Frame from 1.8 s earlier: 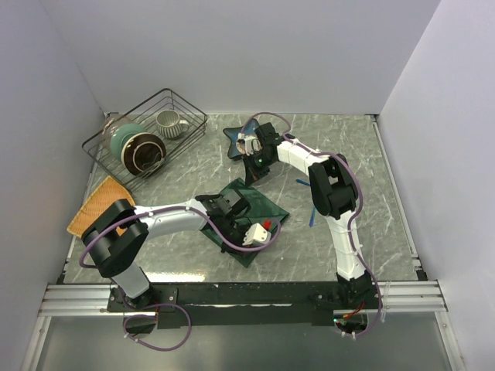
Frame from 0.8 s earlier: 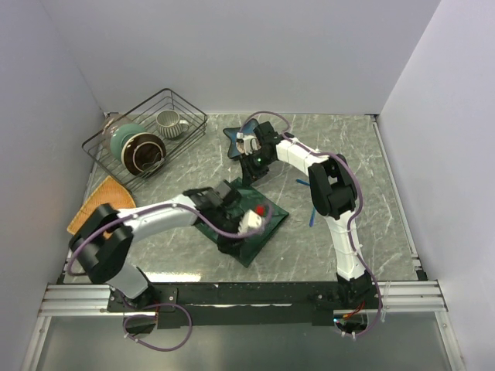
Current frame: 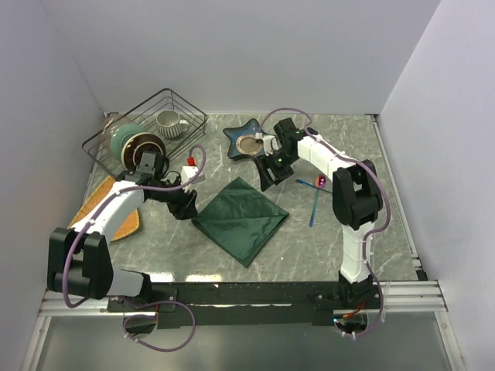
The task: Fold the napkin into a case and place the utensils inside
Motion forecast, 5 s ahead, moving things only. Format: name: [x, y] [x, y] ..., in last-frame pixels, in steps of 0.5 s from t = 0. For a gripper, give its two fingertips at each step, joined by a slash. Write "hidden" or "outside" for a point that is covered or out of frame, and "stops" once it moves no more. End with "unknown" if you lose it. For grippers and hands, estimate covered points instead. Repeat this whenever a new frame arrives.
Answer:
robot's left gripper: [194, 206]/[199, 216] [190, 206]/[195, 215] [193, 202]/[197, 212] [194, 201]/[199, 209] [190, 202]/[198, 207] [187, 205]/[191, 210] [188, 237]/[189, 245] [195, 223]/[198, 231] [207, 188]/[211, 195] [215, 223]/[215, 232] [221, 256]/[219, 264]
robot's right gripper: [263, 190]/[275, 184] [270, 204]/[282, 201] [276, 204]/[287, 202] [280, 205]/[291, 204] [278, 200]/[284, 199] [277, 194]/[282, 193] [270, 198]/[275, 197] [274, 223]/[278, 223] [268, 236]/[278, 236] [270, 186]/[281, 182] [254, 186]/[267, 181]

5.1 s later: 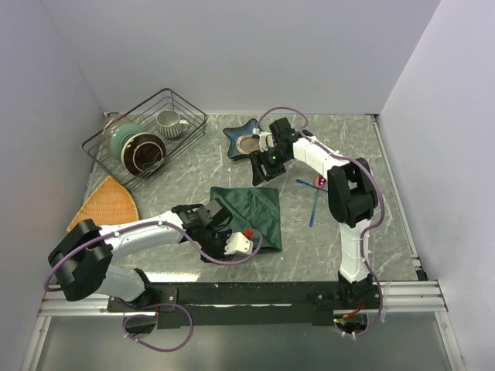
robot's left gripper: [222, 255]/[221, 264] [215, 255]/[213, 264] [204, 225]/[204, 234] [198, 202]/[200, 212] [191, 184]/[200, 189] [195, 193]/[205, 193] [200, 195]/[207, 194] [203, 197]/[208, 196] [205, 198]/[211, 197] [208, 198]/[208, 198] [212, 196]/[212, 196]
robot's right gripper: [254, 185]/[266, 180] [258, 199]/[269, 195] [265, 220]/[276, 218] [259, 241]/[273, 242] [260, 187]/[264, 185] [227, 187]/[228, 186] [228, 199]/[228, 199] [228, 200]/[228, 200] [227, 200]/[227, 200] [226, 200]/[228, 199] [255, 178]/[268, 168]

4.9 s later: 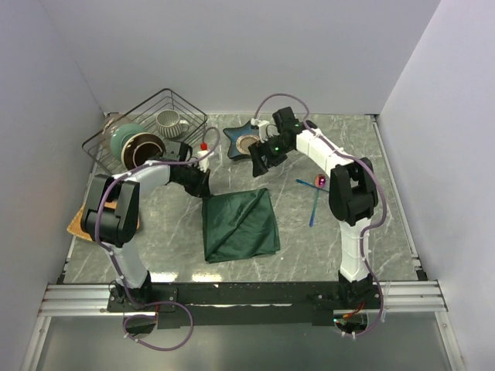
dark green napkin: [239, 225] [238, 226] [238, 226] [236, 223] [233, 202] [231, 180] [227, 199] [225, 213] [235, 217] stops
robot's left gripper: [211, 197]/[211, 197] [211, 196]/[211, 196] [211, 197]/[211, 197] [211, 196]/[211, 196] [210, 173]/[210, 173] [211, 172]/[211, 172] [207, 233]/[207, 233] [205, 248]/[205, 248] [205, 234]/[201, 249] [199, 232]/[198, 246] [213, 240]/[211, 252]
robot's right gripper: [253, 177]/[266, 168] [257, 194]/[266, 183] [260, 194]/[263, 191] [262, 197]/[262, 197] [268, 170]/[268, 170] [270, 162]/[270, 162] [263, 218]/[263, 218] [262, 228]/[262, 228] [271, 236]/[271, 236] [277, 242]/[271, 221] [280, 230]/[286, 212]

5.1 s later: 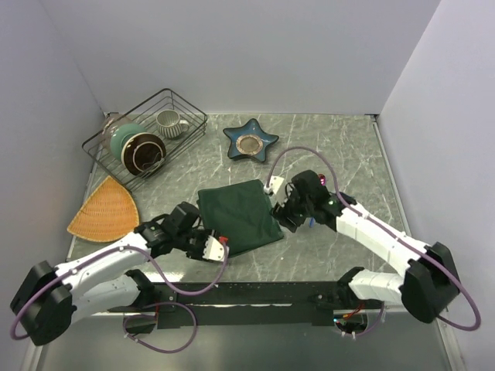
robot's left gripper: [216, 242]/[213, 254] [218, 252]/[215, 259] [212, 204]/[215, 213] [203, 197]/[210, 201] [200, 190]/[208, 191] [193, 195]/[200, 193] [203, 204]/[204, 203] [200, 203]/[200, 203] [200, 206]/[200, 206] stops
robot's right gripper: [280, 224]/[288, 209] [275, 222]/[282, 217] [279, 236]/[281, 235] [276, 235]/[283, 233] [271, 225]/[279, 221] [260, 219]/[268, 211] [250, 228]/[256, 221] [207, 231]/[214, 220] [205, 235]/[215, 226] [203, 235]/[212, 229] [206, 236]/[213, 232]

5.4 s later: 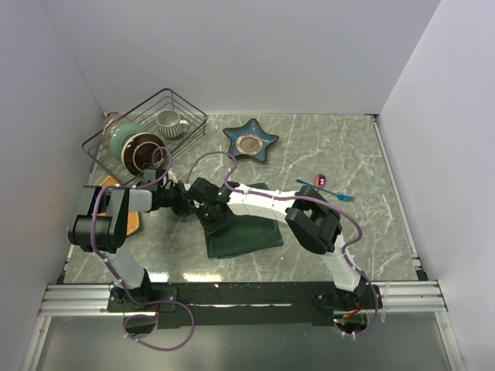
robot's left gripper: [204, 208]/[204, 208] [204, 207]/[204, 207] [204, 207]/[204, 207] [202, 208]/[205, 205] [195, 190]/[197, 188] [214, 213]/[214, 212] [215, 204]/[219, 201] [233, 241]/[241, 232] [225, 249]/[235, 235] [214, 189]/[218, 186] [197, 188]/[203, 184]
robot's right gripper: [209, 234]/[209, 234] [209, 237]/[209, 237] [210, 242]/[210, 242] [207, 243]/[216, 238] [237, 208]/[247, 203] [256, 238]/[261, 238] [256, 237]/[266, 240] [241, 237]/[251, 242] [246, 236]/[256, 245] [239, 201]/[247, 202] [241, 206]/[246, 207]

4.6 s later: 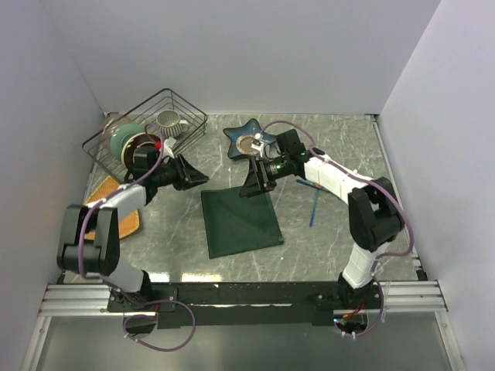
dark green napkin: [241, 221] [241, 221] [241, 221] [241, 221] [241, 221] [241, 221] [241, 221] [241, 221] [242, 223] [242, 227] [244, 231]
robot's left gripper: [206, 181]/[209, 178] [197, 192]/[203, 188] [202, 191]/[206, 189] [200, 192]/[207, 188] [202, 191]/[205, 190] [199, 196]/[206, 192] [205, 196]/[206, 195] [209, 193]/[209, 193] [216, 204]/[216, 204] [217, 217]/[217, 217] [217, 235]/[217, 235]
robot's right gripper: [240, 195]/[246, 196] [237, 209]/[242, 210] [235, 220]/[239, 221] [236, 221]/[240, 222] [236, 221]/[240, 222] [236, 221]/[240, 222] [236, 221]/[240, 222] [236, 221]/[240, 222] [236, 221]/[241, 222] [248, 220]/[253, 221] [256, 204]/[264, 204]

